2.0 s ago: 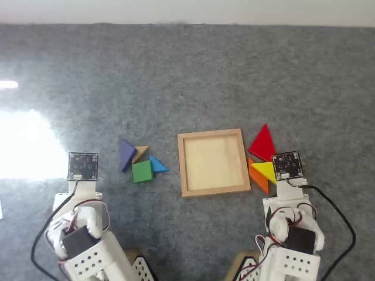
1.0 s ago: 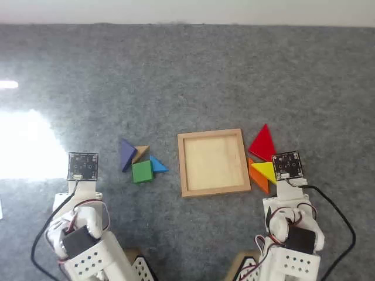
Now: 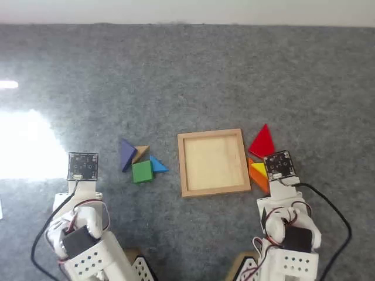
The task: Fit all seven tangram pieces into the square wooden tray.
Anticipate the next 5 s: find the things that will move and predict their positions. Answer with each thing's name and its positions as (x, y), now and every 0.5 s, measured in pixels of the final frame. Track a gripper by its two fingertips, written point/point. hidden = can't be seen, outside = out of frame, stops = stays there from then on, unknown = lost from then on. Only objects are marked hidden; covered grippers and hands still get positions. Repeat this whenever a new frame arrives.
large yellow triangle: (275, 173) (275, 173) (275, 173) (275, 173) (276, 174) (280, 177) (293, 187) (311, 202) (325, 213) stops
right gripper: (276, 190)/(281, 189) (281, 184)/(285, 183) (270, 166)/(278, 158) (275, 172)/(281, 158) (277, 177)/(283, 160) (277, 182)/(282, 164) (293, 186)/(299, 169) (318, 189)/(327, 175) (337, 192)/(348, 180) (331, 195)/(338, 179) (320, 212)/(322, 196)

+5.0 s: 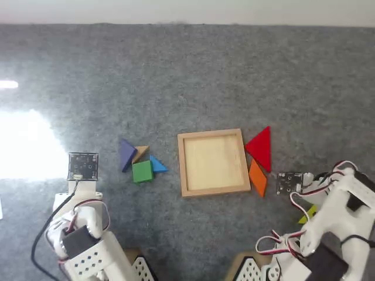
large yellow triangle: (325, 213) (330, 218) (331, 221) (331, 216) (330, 214) (327, 212) (314, 194) (298, 167) (295, 156) (295, 155) (292, 163)
right gripper: (320, 212)/(322, 196) (331, 214)/(332, 196) (329, 222)/(330, 205) (328, 224)/(332, 204) (328, 222)/(333, 203) (325, 220)/(330, 201) (317, 204)/(325, 188) (305, 179)/(320, 168) (305, 160)/(322, 155) (293, 152)/(311, 145) (289, 162)/(305, 149)

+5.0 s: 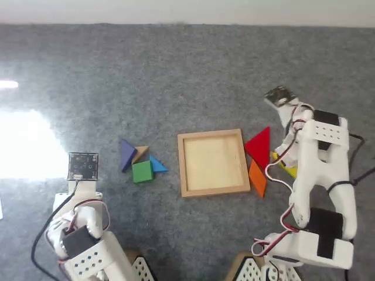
large yellow triangle: (292, 163) (293, 163) (293, 162) (294, 163) (295, 167) (302, 170) (307, 170) stops
right gripper: (289, 162)/(305, 149) (291, 166)/(304, 151) (292, 169)/(303, 153) (293, 173)/(302, 155) (293, 177)/(302, 159) (298, 179)/(309, 163) (301, 179)/(314, 164) stops

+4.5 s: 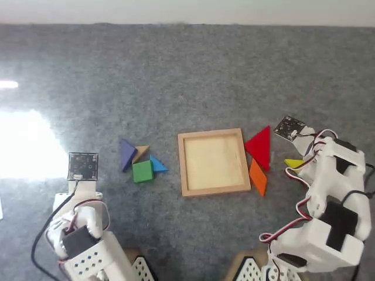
large yellow triangle: (308, 170) (309, 169) (311, 169) (311, 169) (311, 169) (314, 171) (319, 175) (320, 179) (320, 182) (321, 185) (321, 186)
right gripper: (302, 179)/(316, 163) (303, 179)/(317, 164) (304, 179)/(319, 165) (303, 180)/(319, 166) (302, 181)/(319, 167) (305, 182)/(323, 169) (308, 181)/(327, 171) (308, 183)/(329, 176) (307, 185)/(330, 181) (307, 187)/(331, 185) (308, 186)/(332, 186)

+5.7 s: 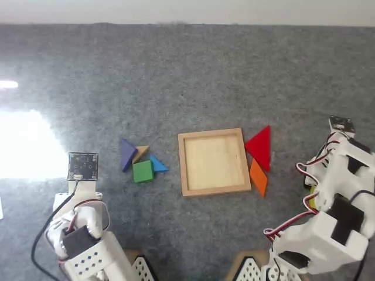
large yellow triangle: (321, 186) (319, 184) (292, 170) (258, 167) (225, 164) (198, 162) stops
right gripper: (309, 186)/(333, 187) (308, 181)/(332, 183) (281, 167)/(305, 167) (247, 166)/(272, 165) (212, 165)/(238, 162) (185, 163)/(211, 160) (195, 161)/(221, 158) (211, 163)/(234, 160) (220, 163)/(244, 159) (243, 142)/(267, 139) (249, 141)/(272, 136)

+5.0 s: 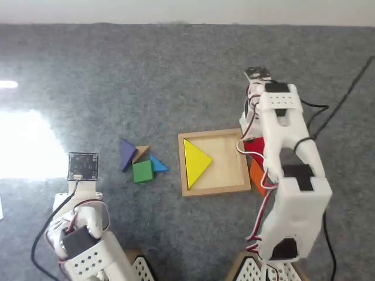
large yellow triangle: (196, 162) (192, 167) (190, 167) (190, 168) (186, 170) stops
square wooden tray: (214, 162) (209, 165) (209, 166) (207, 166) (204, 168) stops
right gripper: (249, 141)/(272, 136) (239, 147)/(263, 139) (242, 140)/(267, 136) (238, 147)/(264, 142) (236, 151)/(264, 150) (237, 152)/(267, 150) (242, 146)/(272, 145) (236, 143)/(266, 140) (236, 144)/(266, 143) (239, 146)/(268, 147) (241, 148)/(271, 151)

